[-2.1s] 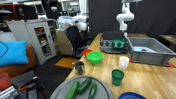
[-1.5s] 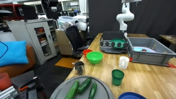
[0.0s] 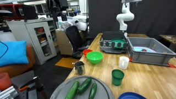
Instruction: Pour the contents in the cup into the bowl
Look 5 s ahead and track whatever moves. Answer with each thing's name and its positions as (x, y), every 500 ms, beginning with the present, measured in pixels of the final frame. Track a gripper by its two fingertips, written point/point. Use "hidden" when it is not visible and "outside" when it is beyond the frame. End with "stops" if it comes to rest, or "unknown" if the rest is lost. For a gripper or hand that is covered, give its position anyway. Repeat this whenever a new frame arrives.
gripper: (66, 20)/(57, 21) (66, 20)/(57, 21) (79, 25)/(68, 28) (95, 31)/(83, 31) (97, 33)/(86, 31) (97, 33)/(86, 31) (101, 37)/(90, 35) (114, 43)/(101, 42) (114, 44)/(102, 42) (115, 47)/(103, 45) (121, 56)/(109, 53)

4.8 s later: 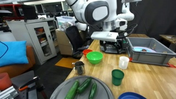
white cup: (124, 63) (124, 63) (124, 63) (124, 63) (124, 63) (124, 63) (124, 63) (124, 62) (122, 58) (117, 54) (112, 53)
gripper: (118, 53)/(106, 50) (123, 58)/(111, 55) (123, 58)/(110, 55) (124, 60)/(112, 57) (128, 65)/(116, 62) (129, 66)/(118, 63) (126, 66)/(121, 65) (123, 65)/(122, 64) (122, 59)/(121, 59) (119, 55)/(118, 55) (111, 54)/(110, 54)

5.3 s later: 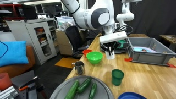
white cup: (110, 54) (109, 54) (106, 54) (104, 55) (101, 56) (102, 54) (100, 51) (98, 50) stops
gripper: (112, 54)/(110, 54) (111, 54)/(110, 54) (108, 53)/(107, 53) (104, 54)/(103, 55) (104, 54)/(103, 55) (105, 52)/(104, 52) (102, 48)/(101, 48) (100, 46)/(99, 46) (99, 45)/(99, 45) (98, 44)/(97, 44) (98, 45)/(97, 45)

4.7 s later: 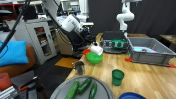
white cup: (97, 50) (98, 51) (99, 50) (100, 49) (100, 48) (100, 47) (101, 46) (102, 45) (103, 44) stops
gripper: (98, 45)/(97, 45) (99, 45)/(98, 45) (100, 44)/(99, 44) (100, 43)/(99, 44) (99, 42)/(99, 43) (99, 42)/(99, 42) (100, 40)/(100, 40) (101, 39)/(100, 39) stops

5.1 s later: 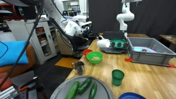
white cup: (103, 43) (113, 42) (118, 47) (119, 51) (114, 53) (108, 52) (107, 52) (109, 54) (111, 57) stops
gripper: (102, 38)/(101, 38) (111, 37)/(110, 38) (120, 43)/(119, 43) (121, 48)/(120, 49) (115, 54)/(114, 54) (108, 54)/(107, 54) (109, 55)/(108, 55) (113, 57)/(112, 57) (114, 57)/(108, 57) (123, 54)/(112, 56) (123, 49)/(112, 52)

